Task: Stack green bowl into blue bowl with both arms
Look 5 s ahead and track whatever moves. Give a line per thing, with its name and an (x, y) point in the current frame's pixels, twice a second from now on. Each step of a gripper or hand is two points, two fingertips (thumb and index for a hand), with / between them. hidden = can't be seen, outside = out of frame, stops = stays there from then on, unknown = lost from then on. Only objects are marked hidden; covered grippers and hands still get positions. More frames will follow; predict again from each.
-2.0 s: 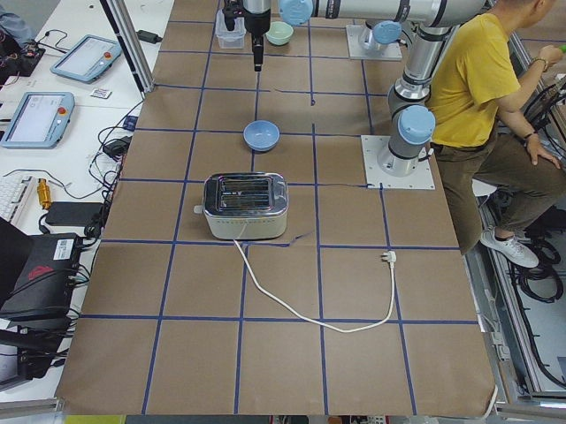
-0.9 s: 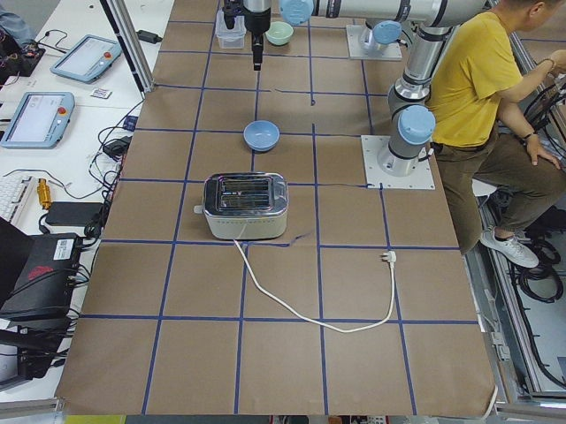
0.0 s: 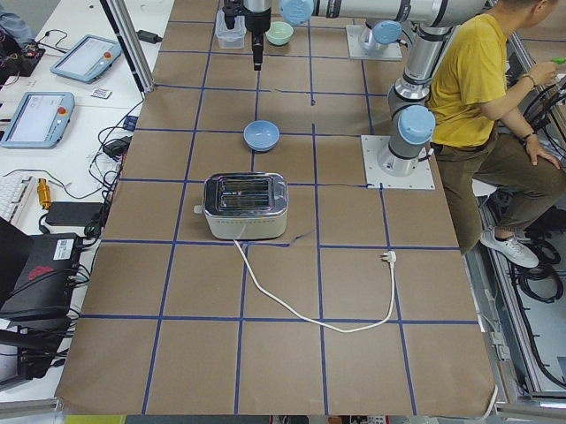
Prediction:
blue bowl: (261, 135) (261, 135) (261, 135) (261, 135) (260, 131) (254, 117) (252, 102) (252, 86) (252, 79) stops
reacher stick with green handle: (560, 61) (558, 54) (531, 43) (541, 83) (543, 135) (522, 214) (509, 251) (504, 248) (498, 249) (496, 252) (503, 252)
hand on the left: (554, 63)/(556, 70) (549, 67)/(557, 71) (537, 68)/(550, 70) (528, 95)/(540, 99) (517, 123)/(526, 130) (500, 150)/(502, 162) (494, 163)/(493, 176) (500, 161)/(497, 172) (503, 159)/(501, 170) stops
hand on the right: (534, 164)/(559, 168) (533, 164)/(558, 167) (533, 163)/(558, 168) (529, 162)/(544, 166) (521, 162)/(528, 169) (504, 168)/(504, 182) (496, 172)/(494, 187) (496, 172)/(498, 185) (495, 173)/(499, 184) stops
robot's left gripper: (259, 71)/(258, 54) (260, 74)/(260, 57) (259, 111)/(261, 92) (260, 152)/(263, 135) (261, 157)/(262, 148) (257, 143)/(257, 142) (250, 106)/(250, 105) (253, 92)/(253, 92) (255, 92)/(255, 88) (252, 93)/(252, 82) (254, 89)/(257, 77)
robot's right gripper: outside outside outside (282, 3)/outside (276, 20)/(276, 7) (277, 34)/(275, 22) (281, 38)/(278, 26) (282, 40)/(279, 28) (283, 43)/(280, 32) (281, 44)/(278, 34) (278, 39)/(277, 38)

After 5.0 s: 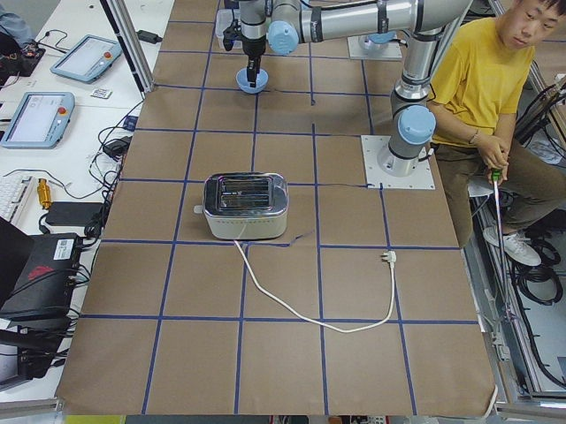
green bowl: hidden hidden hidden hidden (257, 49) (254, 56) (251, 64) (251, 70) (251, 75) stops
reacher stick with green handle: (503, 252) (506, 250) (507, 248) (508, 246) (508, 244) (500, 241) (491, 238) (499, 239) (516, 243) (518, 244) (511, 244)
hand on the left: (504, 157)/(501, 169) (505, 156)/(502, 166) (507, 155)/(504, 165) (508, 155)/(505, 165) (510, 155)/(507, 164) (512, 151)/(509, 161) (515, 147)/(512, 157) (516, 143)/(513, 153) (517, 140)/(514, 150) (515, 141)/(512, 151) (511, 146)/(508, 156)
robot's left gripper: (254, 89)/(257, 76) (263, 80)/(266, 64) (261, 76)/(263, 59) (254, 72)/(256, 55) stops
robot's right gripper: (277, 39)/(277, 38) (270, 29)/(269, 29) (258, 22)/(258, 22) (255, 38)/(255, 38) (250, 57)/(250, 56) (242, 66)/(243, 66) (241, 75)/(241, 74) (244, 78)/(246, 77) (242, 80)/(246, 75) (236, 67)/(245, 55) (237, 38)/(243, 25)

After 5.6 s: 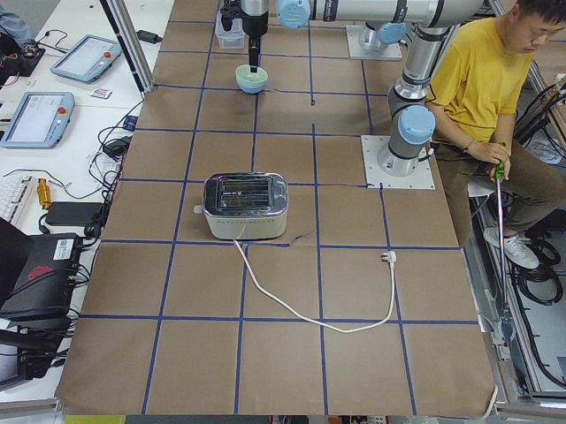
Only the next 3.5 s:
reacher stick with green handle: (502, 244) (512, 245) (522, 247) (513, 241) (495, 233) (477, 225) (466, 219) (458, 215)
hand on the left: (507, 151)/(503, 162) (506, 150)/(504, 160) (506, 148)/(505, 158) (507, 131)/(510, 137) (508, 108)/(516, 109) (509, 87)/(523, 83) (503, 89)/(527, 81) (500, 91)/(529, 80)
hand on the right: (493, 169)/(499, 180) (493, 168)/(499, 180) (494, 166)/(500, 179) (493, 165)/(497, 179) (490, 164)/(494, 178) (488, 163)/(490, 177) (486, 163)/(485, 177) (485, 163)/(481, 177)
robot's right gripper: (254, 7)/outside outside outside stops

